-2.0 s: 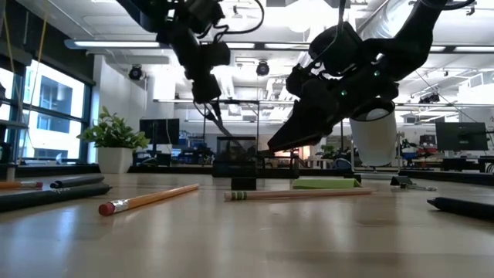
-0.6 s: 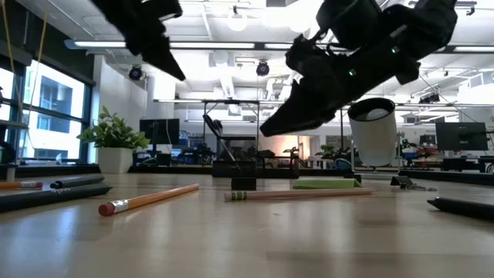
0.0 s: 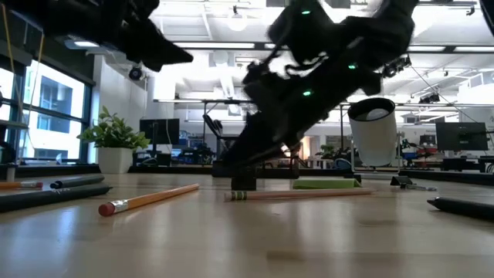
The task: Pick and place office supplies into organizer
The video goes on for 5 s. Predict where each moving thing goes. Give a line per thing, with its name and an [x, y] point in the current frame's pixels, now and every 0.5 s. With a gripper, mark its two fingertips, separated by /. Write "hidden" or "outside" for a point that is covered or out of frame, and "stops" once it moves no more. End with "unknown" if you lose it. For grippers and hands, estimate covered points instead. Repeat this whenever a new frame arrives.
black binder clip: [244, 184] [244, 184] [244, 184] [244, 184] [246, 184] [250, 184] [253, 184] [256, 184] [249, 163] [235, 128] [243, 136]
robot's left gripper: [193, 58]/[193, 58] [195, 17]/[195, 17] [176, 29]/[176, 29] outside outside outside outside outside outside stops
robot's right gripper: [224, 165]/[231, 167] [227, 155]/[240, 156] [227, 163]/[254, 171] [234, 182]/[260, 185] [239, 196]/[267, 199] [249, 190]/[278, 191] [247, 192]/[276, 192] [256, 193]/[275, 192] [242, 171]/[255, 168] [234, 132]/[242, 129] [239, 136]/[246, 134]

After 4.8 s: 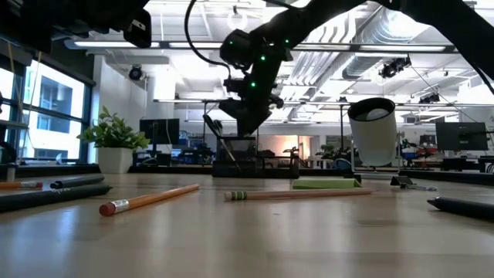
black binder clip: [243, 132] [243, 145] [243, 168] stops
black binder clip: [353, 179] [353, 179] [353, 179] [353, 179] [353, 179] [353, 179] [353, 179] [353, 179] [353, 179] [353, 179] [337, 168]
robot's left gripper: outside [153, 0]/outside [155, 13]/[151, 10] [149, 29]/[145, 26] [148, 35]/[144, 31] stops
robot's right gripper: [240, 137]/[247, 135] [237, 136]/[247, 132] [278, 144]/[286, 137] [302, 123]/[310, 115] [319, 138]/[334, 140] [345, 164]/[364, 165] [342, 173]/[361, 174] [343, 173]/[362, 174] [343, 173]/[362, 174] [346, 187]/[365, 187] [341, 183]/[355, 183]

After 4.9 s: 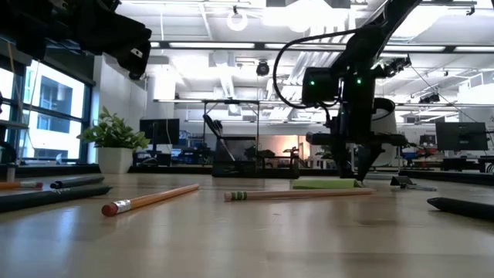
black binder clip: [353, 179] [272, 125] [234, 124] [229, 141] [229, 143] [226, 142] [235, 149] [255, 164] [259, 170] stops
robot's right gripper: [345, 184]/[359, 184] [252, 115]/[262, 120] [227, 131]/[236, 132] [223, 144]/[231, 144] [225, 145]/[230, 141] [223, 145]/[228, 140] [233, 153]/[243, 147] [251, 172]/[262, 166] [250, 176]/[263, 173] [248, 131]/[260, 129] [289, 125]/[295, 119]

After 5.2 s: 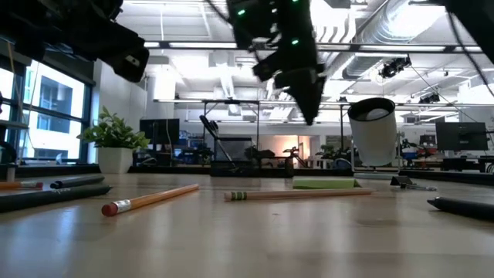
black binder clip: [408, 184] [408, 184] [408, 184] [408, 184] [408, 184] [388, 178] [280, 116] [233, 122] [232, 135] [240, 162] [240, 162]
robot's left gripper: [142, 43]/[137, 39] [142, 42]/[137, 38] [143, 42]/[138, 39] [143, 42]/[138, 39] [143, 42]/[138, 39] [143, 43]/[138, 39] [143, 42]/[138, 39] [142, 46]/[137, 43] [142, 56]/[137, 54] [147, 56]/[143, 54] [153, 65]/[150, 64]
robot's right gripper: [314, 123]/[319, 115] [369, 136]/[387, 134] [393, 172]/[410, 168] [390, 183]/[407, 177] [394, 187]/[412, 182] [385, 185]/[395, 184] [263, 101]/[272, 106] [224, 121]/[232, 123] [225, 131]/[233, 132] [225, 135]/[235, 136] [211, 126]/[218, 131]

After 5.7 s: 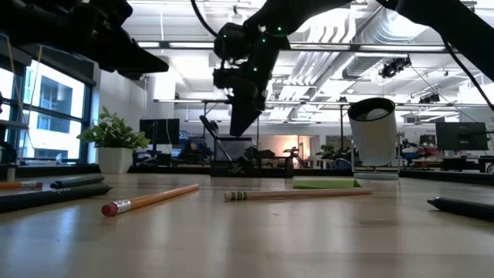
black pen: [78, 181] [78, 181] [78, 181] [78, 181] [78, 181] [78, 181] [78, 181] [81, 181] [79, 182] [71, 182] [146, 133]
robot's left gripper: [168, 68]/[167, 67] [166, 69]/[165, 68] [161, 78]/[161, 75] [131, 127]/[133, 126] [128, 141]/[130, 141] [98, 162]/[101, 162] [81, 169]/[85, 169] [87, 176]/[92, 177] [88, 181]/[105, 183] [96, 182]/[97, 182] [165, 138]/[166, 138]
robot's right gripper: [233, 135]/[237, 136] [260, 101]/[265, 106] [267, 70]/[272, 71] [267, 72]/[268, 77] [265, 64]/[270, 68] [267, 80]/[269, 83] [277, 94]/[275, 100] [289, 111]/[284, 115] [289, 113]/[285, 116] [290, 113]/[285, 117] [286, 109]/[281, 110]

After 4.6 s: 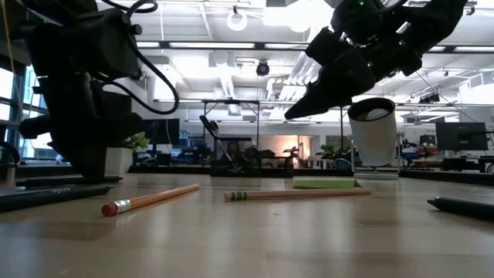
black pen: [69, 181] [165, 121] [195, 103] [196, 82] [222, 49] [233, 33] [238, 27] [245, 30] [246, 46] [248, 63] [249, 76]
robot's left gripper: [96, 181]/[99, 182] [187, 119]/[188, 119] [216, 100]/[216, 100] [207, 82]/[206, 83] [231, 47]/[229, 49] [241, 30]/[240, 32] [256, 18]/[255, 21] [263, 27]/[261, 29] [262, 27]/[261, 29] [247, 53]/[247, 53] [243, 53]/[243, 52]
robot's right gripper: [291, 114]/[286, 118] [279, 97]/[274, 100] [269, 54]/[261, 53] [257, 56]/[258, 71] [237, 53]/[233, 78] [227, 37]/[221, 66] [223, 27]/[216, 58] [230, 20]/[222, 43] [226, 39]/[225, 42] [231, 80]/[231, 82] [238, 66]/[239, 67]

